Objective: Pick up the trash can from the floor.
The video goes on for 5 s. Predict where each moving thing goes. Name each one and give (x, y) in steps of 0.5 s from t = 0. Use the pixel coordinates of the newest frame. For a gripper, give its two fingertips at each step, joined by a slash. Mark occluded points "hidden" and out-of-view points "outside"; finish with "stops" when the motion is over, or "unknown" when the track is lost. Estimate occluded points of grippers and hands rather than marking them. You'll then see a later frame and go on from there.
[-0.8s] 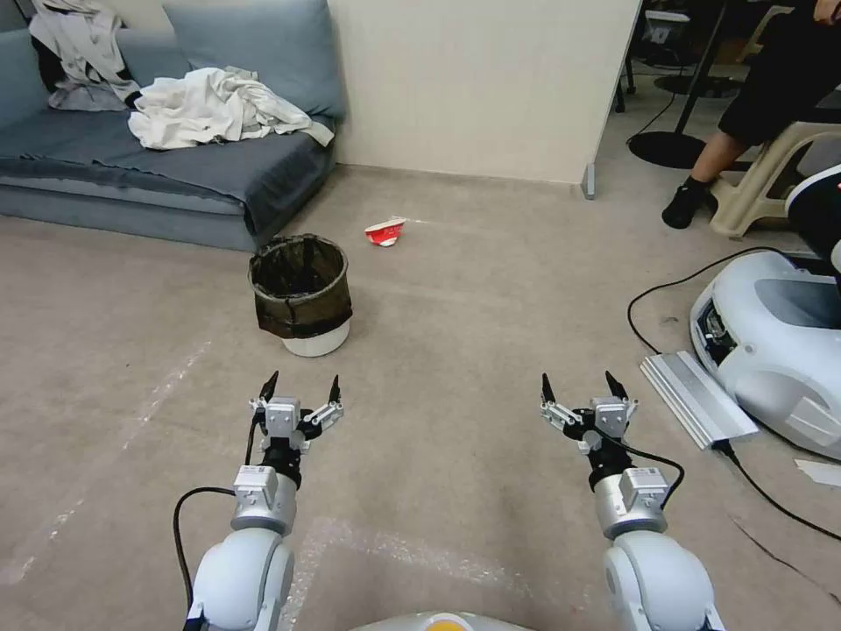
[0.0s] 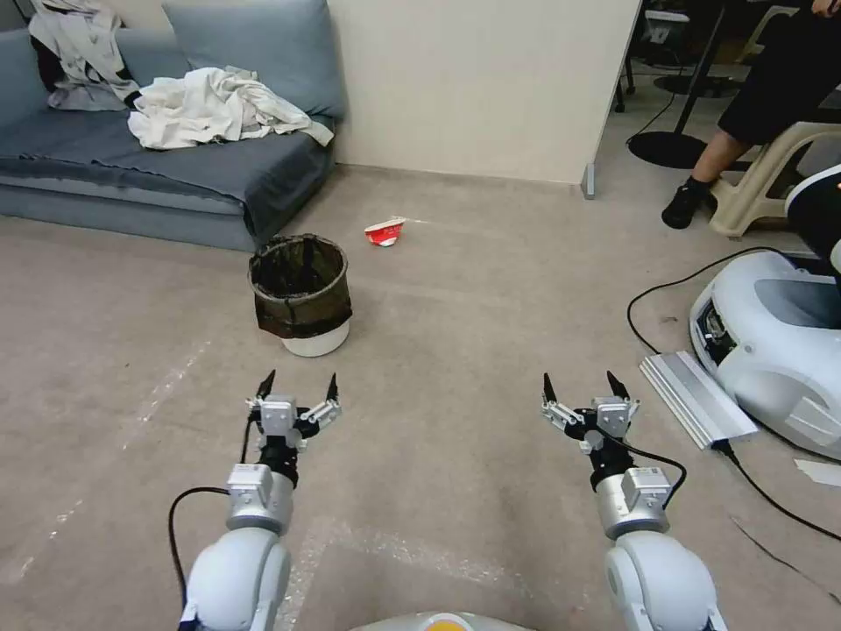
white trash can with black liner: (304, 294) (305, 294) (307, 294) (312, 293) (329, 290) (345, 287) (355, 287) (354, 296) (350, 311) (347, 329) (340, 351)
left gripper: (275, 369)/(335, 372) (257, 364)/(321, 364) (240, 359)/(306, 356) (225, 355)/(294, 350) (222, 355)/(291, 350) (219, 355)/(288, 350) (216, 355)/(285, 350) (213, 355)/(282, 350) (210, 356)/(280, 350) (206, 356)/(277, 350) (202, 358)/(275, 350)
right gripper: (545, 372)/(607, 371) (571, 357)/(636, 360) (597, 342)/(665, 350) (617, 330)/(688, 341) (616, 328)/(687, 338) (616, 326)/(685, 335) (613, 325)/(683, 332) (609, 325)/(680, 331) stops

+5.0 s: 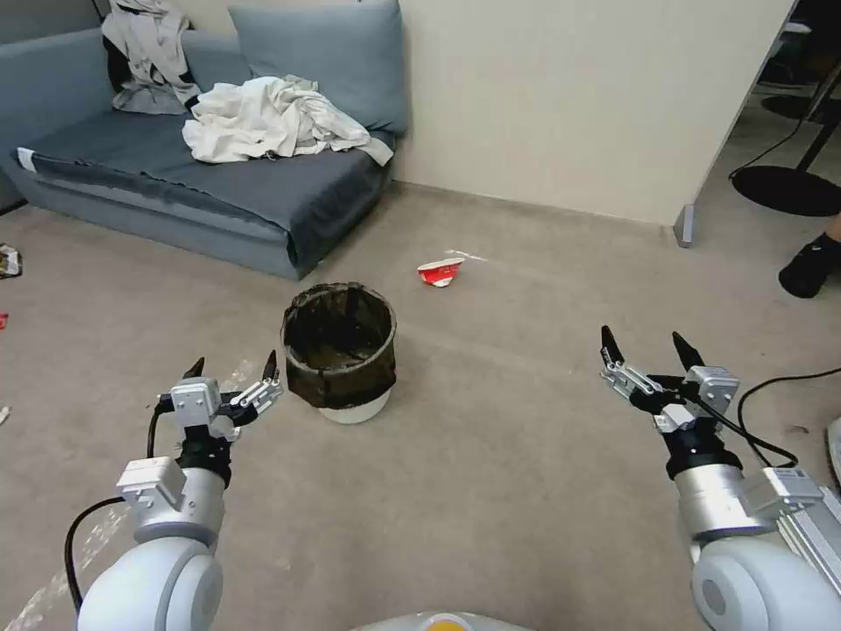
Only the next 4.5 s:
white trash can with black liner: (340, 351) (335, 377) (332, 392) (331, 398) (331, 398) (329, 399) (325, 400) (325, 389) stops
left gripper: (202, 358)/(275, 350) (201, 358)/(272, 351) (215, 369)/(278, 363) (237, 384)/(293, 380) (249, 404)/(300, 397) (255, 410)/(289, 404) (264, 406)/(273, 404) (259, 397)/(269, 395) stops

